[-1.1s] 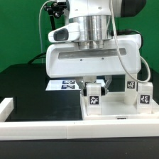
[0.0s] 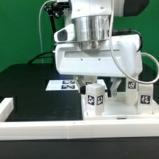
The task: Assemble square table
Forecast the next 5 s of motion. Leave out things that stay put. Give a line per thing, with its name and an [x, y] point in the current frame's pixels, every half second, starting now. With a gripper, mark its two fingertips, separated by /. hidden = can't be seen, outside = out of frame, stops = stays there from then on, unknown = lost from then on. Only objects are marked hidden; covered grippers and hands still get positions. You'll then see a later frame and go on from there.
gripper: [85, 94]/[108, 96] [82, 94]/[111, 94] [83, 96]/[110, 93] [85, 98]/[108, 93] [91, 96]/[101, 94] [89, 96]/[100, 94] [88, 96]/[101, 95] [89, 95]/[101, 96] [90, 95]/[99, 97] [86, 94]/[105, 98] [83, 95]/[112, 95]

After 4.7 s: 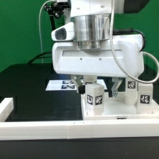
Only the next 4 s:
white table leg with tags: [95, 99] [95, 99] [95, 99] [95, 99] [95, 99] [94, 99] [92, 99] [89, 100] [88, 100]
white square tabletop: [120, 106] [120, 106] [120, 106] [120, 106] [120, 106] [119, 106] [117, 107] [116, 107] [115, 108]
white table leg with tags: [145, 98] [145, 98] [145, 98] [145, 98] [145, 98] [144, 98] [142, 99] [140, 100] [139, 100]
gripper: [84, 94]/[109, 96] [83, 95]/[112, 95] [82, 96]/[110, 93] [87, 96]/[103, 94] [89, 96]/[101, 94] [87, 95]/[101, 95] [85, 94]/[97, 95] [80, 93]/[96, 96] [76, 93]/[101, 97]

